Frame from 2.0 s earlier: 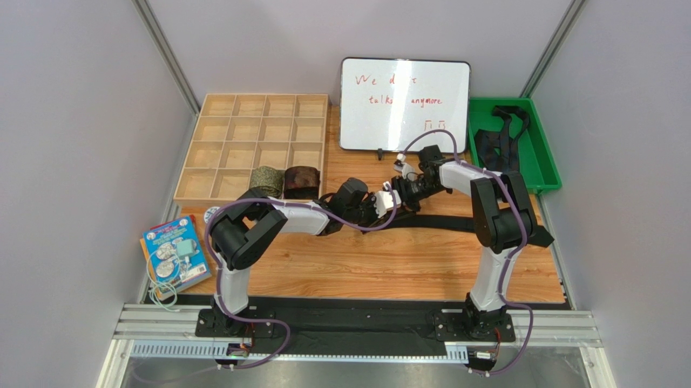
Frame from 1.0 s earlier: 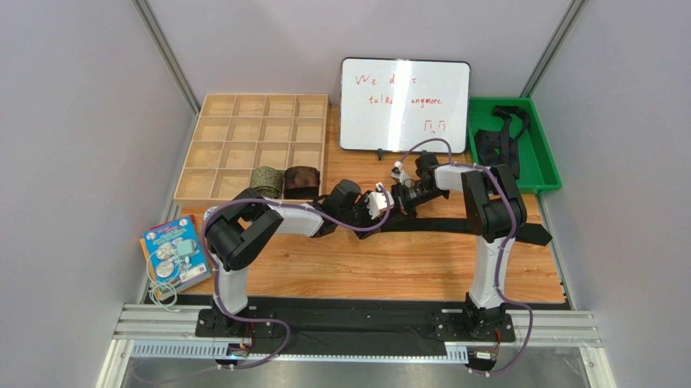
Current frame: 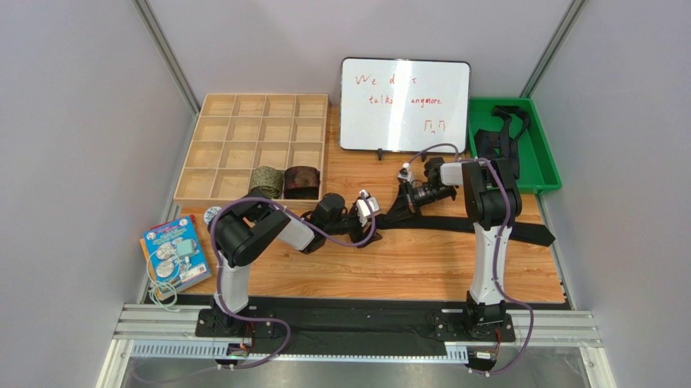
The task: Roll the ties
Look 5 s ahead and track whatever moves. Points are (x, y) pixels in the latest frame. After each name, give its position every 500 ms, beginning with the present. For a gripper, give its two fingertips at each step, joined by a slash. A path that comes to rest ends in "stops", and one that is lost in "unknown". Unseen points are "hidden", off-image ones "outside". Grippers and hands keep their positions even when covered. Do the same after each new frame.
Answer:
black tie: (464, 226) (464, 227) (458, 231) (458, 231) (458, 231) (458, 231) (458, 231) (455, 230) (453, 230) stops
robot's left gripper: (376, 221)/(383, 237) (366, 226)/(374, 244) (369, 227)/(377, 246) (375, 233)/(378, 241) (371, 235)/(373, 243) (368, 230)/(376, 249) (382, 234)/(385, 240) (376, 233)/(377, 239) (373, 234)/(374, 240) (362, 228)/(369, 244) (370, 230)/(377, 243)
robot's right gripper: (387, 221)/(387, 221) (385, 225)/(385, 225) (381, 236)/(381, 236) (382, 235)/(382, 235) (388, 237)/(388, 237) (389, 237)/(389, 237) (387, 237)/(387, 237) (387, 225)/(392, 227) (376, 231)/(377, 232) stops

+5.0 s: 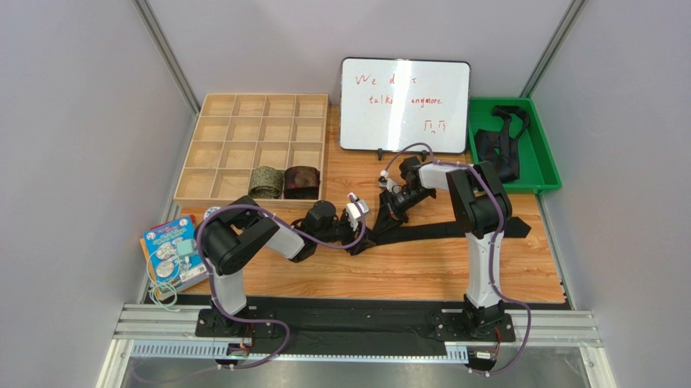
robot's left gripper: (368, 229)/(376, 244) (372, 232)/(374, 237) (372, 228)/(374, 233) (364, 222)/(370, 239) (366, 224)/(375, 245) (375, 230)/(376, 234) (373, 230)/(374, 234) (371, 227)/(373, 236) (353, 200)/(367, 225) (363, 218)/(372, 244) (374, 222)/(380, 249)
robot's right gripper: (374, 234)/(375, 234) (376, 223)/(382, 226) (371, 224)/(379, 228) (376, 230)/(376, 230) (381, 230)/(381, 230) (380, 229)/(380, 229) (381, 223)/(386, 226) (375, 228)/(375, 228) (382, 233)/(382, 233) (382, 230)/(382, 230) (379, 240)/(379, 240)

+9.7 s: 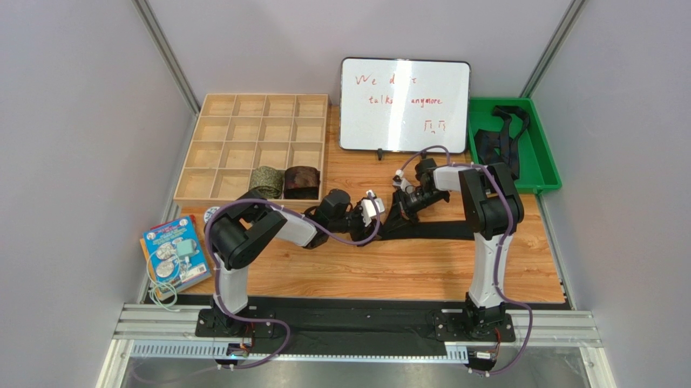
black tie: (431, 230) (428, 230) (428, 228) (427, 227) (426, 226) (424, 225) (421, 224) stops

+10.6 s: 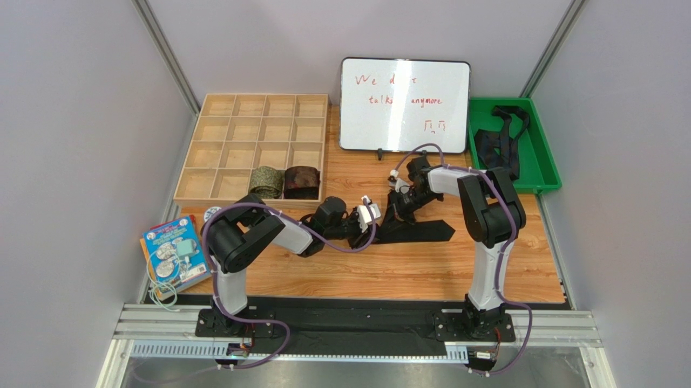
robot's left gripper: (375, 229)/(379, 240) (375, 229)/(377, 240) (374, 230)/(376, 240) (369, 223)/(374, 242) (368, 224)/(377, 244) (381, 231)/(392, 248) (388, 229)/(393, 236) (385, 227)/(389, 235) (378, 229)/(380, 238) stops
robot's right gripper: (381, 234)/(381, 234) (387, 226)/(393, 229) (377, 225)/(381, 227) (385, 226)/(385, 226) (395, 230)/(395, 230) (394, 231)/(394, 231) (394, 229)/(395, 229) (406, 228)/(410, 229) (400, 235)/(403, 236) (394, 230)/(401, 234) (380, 221)/(387, 225)

